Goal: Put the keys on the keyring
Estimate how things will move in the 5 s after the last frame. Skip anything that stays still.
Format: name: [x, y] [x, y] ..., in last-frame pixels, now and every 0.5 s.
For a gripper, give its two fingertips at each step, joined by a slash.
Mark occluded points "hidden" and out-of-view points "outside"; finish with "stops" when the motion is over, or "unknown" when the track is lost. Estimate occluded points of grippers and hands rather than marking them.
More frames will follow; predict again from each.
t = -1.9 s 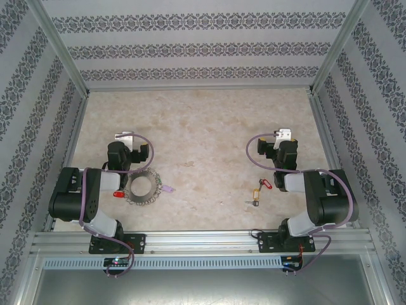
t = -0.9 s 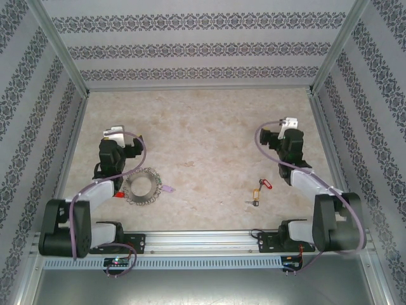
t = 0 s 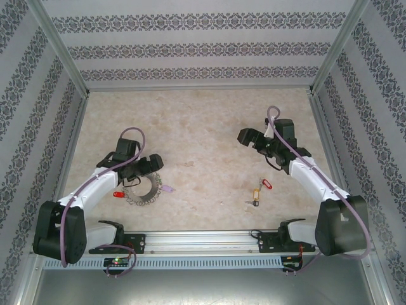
metal ring disc with keyrings: [142, 186] [142, 186] [156, 180] [189, 165] [197, 161] [198, 161] [194, 163] [193, 163] [192, 160] [194, 156] [198, 148]
robot's left gripper: [141, 172]/[160, 164] [147, 182]/[167, 175] [164, 176]/[182, 172] [202, 161]/[217, 160] [172, 160]/[188, 155] [172, 168]/[187, 163] [175, 169]/[187, 164] [176, 168]/[185, 164] [177, 166]/[182, 164] [184, 155]/[188, 153] [186, 153]/[188, 152]
robot's right gripper: [240, 136]/[256, 144] [238, 138]/[254, 146] [237, 139]/[253, 148] [235, 145]/[249, 152] [218, 150]/[226, 154] [210, 151]/[218, 155] [203, 156]/[211, 159] [200, 156]/[205, 159] [200, 156]/[205, 158] [202, 153]/[208, 157] [205, 151]/[210, 155]

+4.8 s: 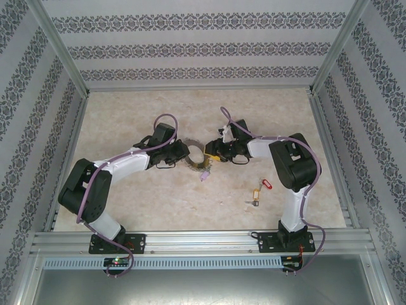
metal ring disc with keyrings: [196, 154] [201, 138] [206, 121] [207, 120] [207, 119] [205, 124] stops
robot's left gripper: [186, 154]/[188, 152] [186, 145]/[188, 145] [191, 118]/[193, 119] [192, 117]/[193, 118] [192, 115]/[193, 116] [191, 119]/[192, 120] stops
robot's right gripper: [204, 153]/[209, 156] [215, 140]/[222, 145] [241, 124]/[250, 122] [229, 150]/[231, 146] [222, 145]/[224, 142] [218, 146]/[221, 142] [215, 151]/[217, 148] [211, 151]/[213, 149] [210, 151]/[212, 147] [213, 149]/[215, 146] [211, 147]/[214, 143]

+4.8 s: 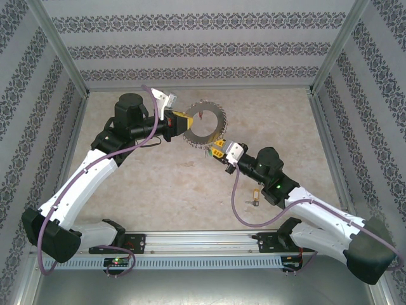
metal ring disc with keyrings: [205, 124] [204, 123] [204, 122] [204, 121] [204, 121] [204, 121] [203, 122] [202, 122] [202, 122] [202, 142] [203, 159]
robot's left gripper: [191, 119]/[192, 120] [190, 119]/[192, 120] [190, 117]/[191, 118] [190, 117]/[191, 118] [190, 117]/[191, 118] [190, 117]/[191, 118] [189, 117]/[191, 118] [189, 117]/[191, 118] [188, 119]/[189, 120] [187, 141]/[190, 140] [177, 160]/[185, 156]
robot's right gripper: [212, 148]/[214, 143] [212, 147]/[215, 142] [209, 151]/[213, 146] [209, 149]/[214, 143] [210, 145]/[215, 139] [211, 143]/[214, 139] [211, 141]/[214, 138] [212, 140]/[213, 138] [213, 141]/[214, 141] [214, 156]/[214, 155] [215, 153]/[215, 152]

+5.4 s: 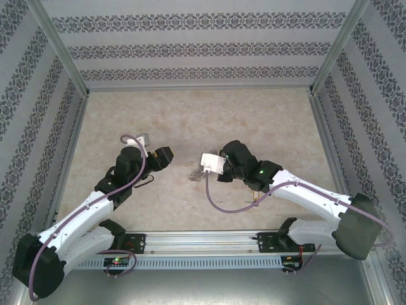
metal ring disc with keyrings: [204, 165] [203, 171] [208, 174] [210, 174] stops
robot's left gripper: [161, 153]/[172, 150] [155, 147]/[168, 146] [179, 139]/[187, 147] [195, 153]/[198, 162] [205, 162]/[206, 170] [207, 165]/[208, 172] [208, 166]/[208, 172] [209, 168]/[209, 171] stops
robot's right gripper: [213, 163]/[213, 162] [208, 168]/[208, 168] [211, 165]/[211, 165] [211, 165]/[211, 165] [213, 168]/[213, 167] [211, 169]/[211, 168] [211, 171]/[211, 170] [211, 170]/[211, 169] [213, 171]/[213, 169] stops

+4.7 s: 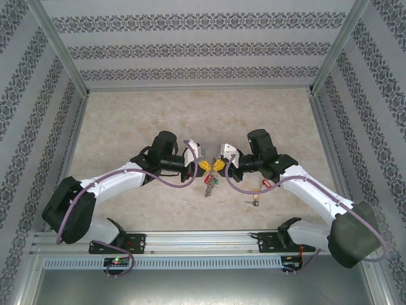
key with yellow tag: [254, 198] [254, 198] [254, 198] [254, 198] [254, 198] [254, 198] [254, 198] [254, 198] [254, 198] [247, 198] [238, 200]
robot's right gripper: [214, 169]/[214, 168] [213, 168]/[213, 168] [212, 171]/[212, 170] [212, 171]/[212, 171] [219, 163]/[221, 159] [257, 147]/[261, 148] [257, 184]/[264, 187] [251, 192]/[260, 196] [255, 195]/[261, 198] [253, 197]/[255, 198] [243, 188]/[249, 190]

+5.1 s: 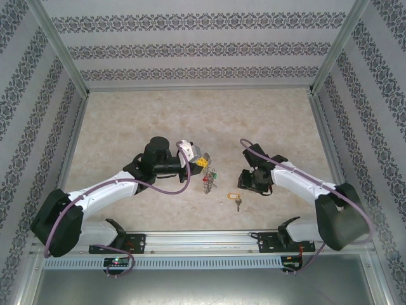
robot's right gripper: [242, 186]/[251, 188] [235, 192]/[244, 194] [234, 198]/[242, 198] [235, 198]/[241, 198] [240, 194]/[244, 195] [244, 193]/[247, 194] stops

